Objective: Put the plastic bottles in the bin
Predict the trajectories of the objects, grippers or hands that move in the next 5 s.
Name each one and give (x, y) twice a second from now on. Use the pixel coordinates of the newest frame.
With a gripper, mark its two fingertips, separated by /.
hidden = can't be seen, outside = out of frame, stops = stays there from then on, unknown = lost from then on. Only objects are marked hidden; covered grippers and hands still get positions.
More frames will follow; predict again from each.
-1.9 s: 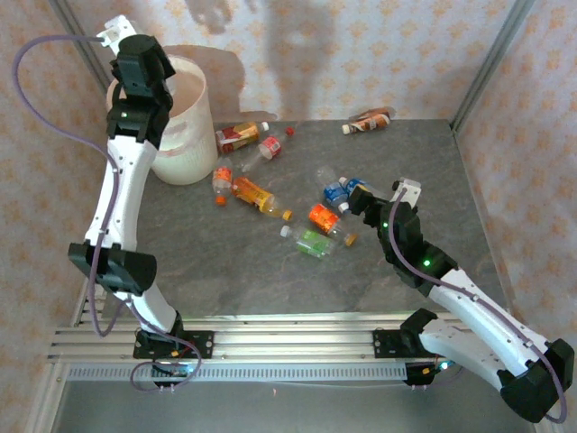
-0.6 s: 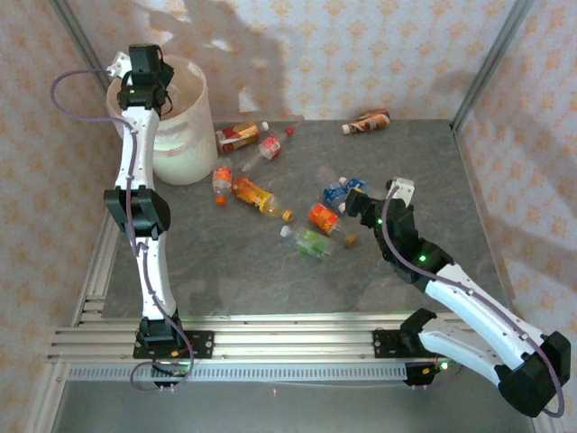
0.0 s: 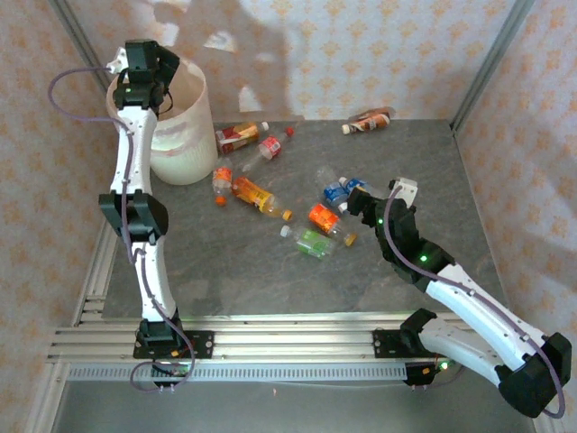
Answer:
clear bottle with orange cap: (222, 180) (222, 180) hidden (222, 180) (222, 180) (224, 181) (229, 181) hidden hidden hidden (261, 120)
yellow-orange juice bottle: (260, 198) (260, 198) (260, 198) (260, 198) (260, 195) (264, 196) (271, 200) stops
robot's left gripper: (150, 90)/(164, 59) (187, 85)/(218, 62) (237, 165)/(270, 154) (209, 178)/(240, 175) (205, 177)/(231, 176) (213, 176)/(237, 174) (224, 184)/(243, 182) (227, 182)/(241, 180) (228, 173)/(244, 170) (252, 160)/(266, 158) (267, 129)/(281, 128)
robot's right gripper: (361, 189)/(394, 199) (363, 190)/(396, 201) (364, 190)/(397, 202) (364, 191)/(396, 202) (366, 193)/(399, 205) (368, 194)/(400, 206) (367, 195)/(400, 207) (362, 196)/(394, 206) (331, 206)/(362, 203) (327, 207)/(357, 202) (325, 206)/(354, 200)

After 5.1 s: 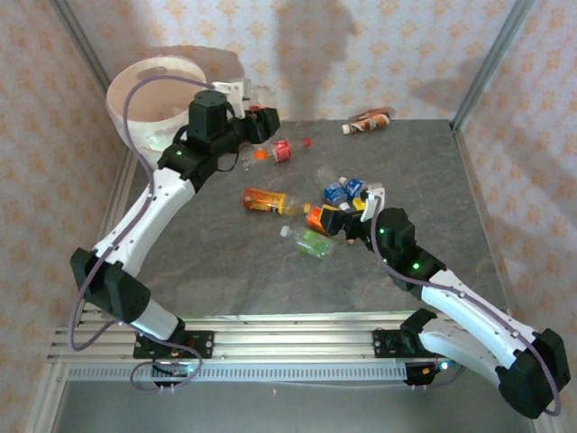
clear bottle with orange cap: (261, 120) (221, 79) (183, 66) (142, 68) hidden hidden hidden hidden hidden hidden hidden
clear bottle with green label: (308, 242) (308, 242) (308, 242) (308, 242) (308, 242) (308, 242) (308, 242) (308, 242) (308, 242) (304, 225) (296, 219)
robot's left gripper: (261, 114)/(276, 113) (209, 75)/(228, 69) (166, 64)/(186, 60) (126, 64)/(145, 60) (111, 77)/(137, 69) (119, 89)/(150, 74) (148, 90)/(180, 70) (169, 137)/(199, 121) (171, 155)/(201, 139) (199, 172)/(225, 156) (255, 207)/(276, 196)
robot's right gripper: (325, 206)/(354, 200) (325, 205)/(353, 199) (325, 205)/(354, 199) (324, 207)/(353, 202) (323, 209)/(351, 204) (331, 204)/(361, 205) (318, 240)/(344, 229) (308, 248)/(329, 234) (299, 261)/(320, 244) (306, 244)/(319, 236) (289, 225)/(301, 216)

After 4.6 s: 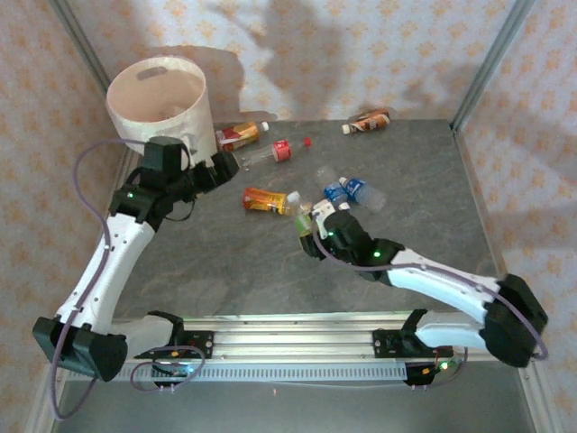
clear bottle with green label: (304, 222) (294, 218) (285, 214) (279, 212) hidden hidden hidden hidden hidden hidden hidden
robot's left gripper: (208, 180)/(234, 164) (257, 205)/(278, 195) (269, 208)/(287, 202) (261, 195)/(276, 190) (218, 149)/(234, 140) (166, 97)/(183, 86) (134, 83)/(151, 72) (158, 98)/(185, 88) (171, 98)/(202, 87) (172, 84)/(203, 71) (179, 102)/(208, 89)
robot's right gripper: (305, 235)/(319, 227) (285, 224)/(298, 215) (270, 220)/(281, 210) (268, 226)/(289, 203) (288, 213)/(317, 194) (299, 210)/(330, 194) (302, 210)/(334, 194) (301, 211)/(333, 196) (306, 209)/(339, 197) (311, 205)/(344, 197) (309, 207)/(343, 199)

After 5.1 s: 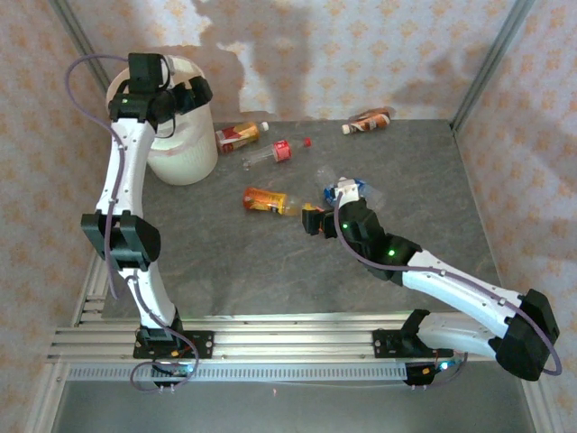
yellow-orange juice bottle: (274, 202) (274, 202) (274, 202) (274, 202) (274, 202) (274, 203) (269, 197) (255, 175) (222, 129) (145, 70) (150, 110)
robot's left gripper: (175, 106)/(204, 92) (148, 110)/(175, 90) (216, 135)/(248, 120) (242, 198)/(264, 173) (250, 218)/(263, 191) (255, 207)/(265, 184) (251, 208)/(259, 193) (234, 180)/(245, 169) (196, 100)/(213, 92) (110, 41)/(130, 32) (104, 52)/(123, 46)
robot's right gripper: (309, 207)/(343, 200) (316, 205)/(349, 200) (336, 207)/(369, 206) (347, 206)/(381, 210) (353, 214)/(386, 219) (353, 219)/(386, 223) (353, 219)/(386, 223) (354, 217)/(387, 222) (355, 207)/(388, 214) (361, 194)/(392, 204) (359, 194)/(390, 205)

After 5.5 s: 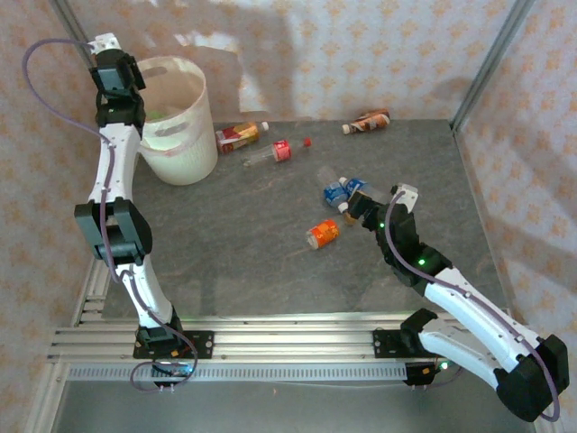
orange-label bottle with yellow cap: (331, 230) (331, 230) (331, 230) (331, 230) (331, 230) (332, 232) (338, 229) (326, 212) (309, 192) (305, 191) (300, 189)
robot's left gripper: (99, 68)/(120, 62) (97, 74)/(130, 61) (102, 72)/(134, 51) (178, 96)/(208, 73) (192, 138)/(219, 116) (188, 157)/(217, 136) (207, 164)/(233, 145) (243, 170)/(268, 159) (278, 185)/(298, 182) (304, 191)/(319, 184) (304, 186)/(315, 180)
robot's right gripper: (361, 193)/(391, 205) (361, 194)/(391, 205) (361, 194)/(391, 206) (358, 196)/(386, 211) (320, 226)/(346, 242) (315, 230)/(338, 246) (330, 243)/(344, 250) (320, 229)/(335, 232) (302, 212)/(315, 211) (292, 209)/(305, 205) (288, 207)/(314, 199)

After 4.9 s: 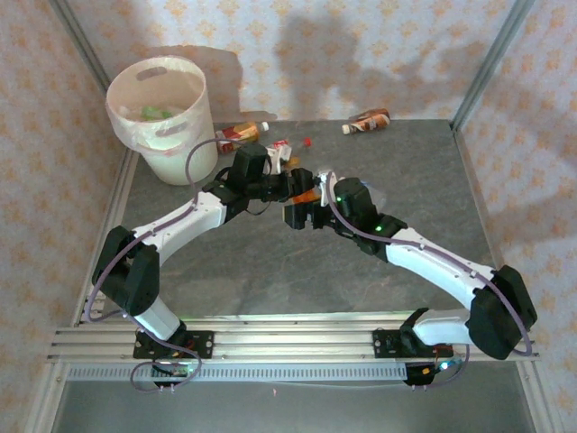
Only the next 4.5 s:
orange-label bottle with yellow cap: (301, 189) (297, 189) (288, 170) (257, 132) (225, 108) (194, 87) (171, 76) (179, 102) (175, 105) (175, 105)
robot's left gripper: (305, 187)/(317, 182) (298, 183)/(310, 177) (286, 163)/(300, 157) (255, 129)/(272, 123) (199, 69)/(219, 61) (148, 80)/(161, 64) (150, 74)/(158, 55) (157, 73)/(170, 43) (163, 69)/(180, 41) (216, 72)/(243, 51)
robot's right gripper: (286, 208)/(311, 200) (305, 210)/(333, 201) (325, 202)/(357, 199) (340, 197)/(373, 201) (343, 196)/(376, 202) (344, 196)/(378, 203) (348, 195)/(382, 203) (349, 195)/(383, 204) (357, 194)/(389, 204) (357, 203)/(389, 206)

